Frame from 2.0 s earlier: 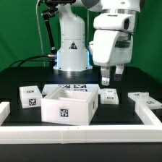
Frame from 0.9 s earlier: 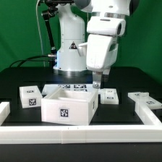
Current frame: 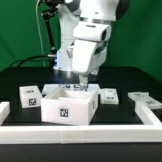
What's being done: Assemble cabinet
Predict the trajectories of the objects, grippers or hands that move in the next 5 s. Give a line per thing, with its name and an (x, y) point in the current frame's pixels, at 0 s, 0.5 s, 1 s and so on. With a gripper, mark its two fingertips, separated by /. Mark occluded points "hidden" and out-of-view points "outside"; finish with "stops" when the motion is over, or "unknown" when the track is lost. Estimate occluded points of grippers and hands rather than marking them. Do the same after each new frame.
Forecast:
white cabinet body: (70, 106) (70, 106) (70, 106) (71, 106) (71, 106) (72, 106) (72, 106) (72, 106) (72, 106) (74, 105) (74, 106)
gripper: (84, 88)/(92, 81) (83, 90)/(90, 83) (82, 94)/(88, 86) (84, 99)/(91, 91) (85, 96)/(91, 89) (89, 96)/(96, 88) (87, 99)/(94, 92) (87, 104)/(94, 96) (90, 101)/(92, 99) stops

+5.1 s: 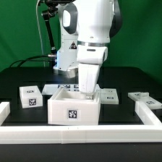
white cabinet body: (74, 106) (87, 109) (100, 111) (115, 112) (121, 112) stops
gripper: (89, 100)/(89, 100) (92, 104)/(92, 103) (101, 105)/(101, 104) (120, 104)/(119, 104) (124, 104)/(124, 103) (126, 94)/(122, 88) (129, 84)/(125, 79) (140, 85)/(131, 80) (144, 87)/(135, 82) (150, 94)/(139, 88) (151, 99)/(140, 92)

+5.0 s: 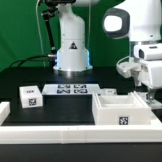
white cabinet door: (145, 100) (145, 100) (144, 99) (142, 96) (130, 86) (124, 87) (123, 88) (123, 88) stops
gripper: (151, 99)/(140, 92) (147, 100)/(141, 95) (143, 98)/(142, 97) (142, 94)/(141, 94) (129, 83)/(128, 83) (122, 85)/(122, 85) (122, 86)/(121, 85) (122, 86)/(122, 86) stops

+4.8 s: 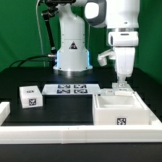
white cabinet door: (123, 89) (123, 90) (125, 93) (125, 92) (126, 94) (127, 98) (128, 101) (129, 102) (129, 104) (129, 104) (128, 104)
gripper: (122, 87)/(121, 86) (122, 88)/(121, 87) (124, 90)/(124, 90) (124, 90)/(124, 90) (125, 92)/(124, 91) (125, 95)/(125, 95) (126, 98)/(126, 97) (127, 101)/(126, 100) (127, 101)/(127, 100) (130, 94)/(127, 87) (123, 81)/(120, 75)

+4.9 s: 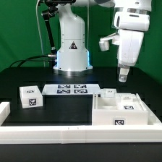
white cabinet door: (109, 96) (109, 96) (109, 96) (109, 96) (109, 96) (109, 96) (109, 96) (109, 94) (107, 90) (105, 86) (104, 86)
gripper: (122, 81)/(120, 74) (120, 80)/(118, 74) (109, 84)/(108, 78) (109, 86)/(108, 79) (110, 93)/(109, 85) (110, 97)/(109, 88) (109, 94)/(109, 91) (109, 93)/(109, 93) (108, 87)/(107, 86) (104, 83)/(104, 82) (103, 83)/(103, 82)

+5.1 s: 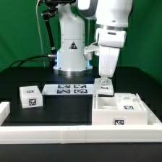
white cabinet door: (104, 87) (104, 89) (104, 89) (103, 88) (100, 89) (99, 89) (100, 90) (100, 90) (101, 90) (102, 91) (102, 92)
gripper: (103, 83)/(103, 83) (103, 85)/(103, 85) (104, 86)/(104, 85) (103, 85)/(103, 84) (100, 86)/(100, 85) (97, 86)/(97, 85) (99, 86)/(98, 85) (98, 86)/(98, 86) (100, 86)/(100, 86) (100, 88)/(99, 87) (100, 88)/(99, 87)

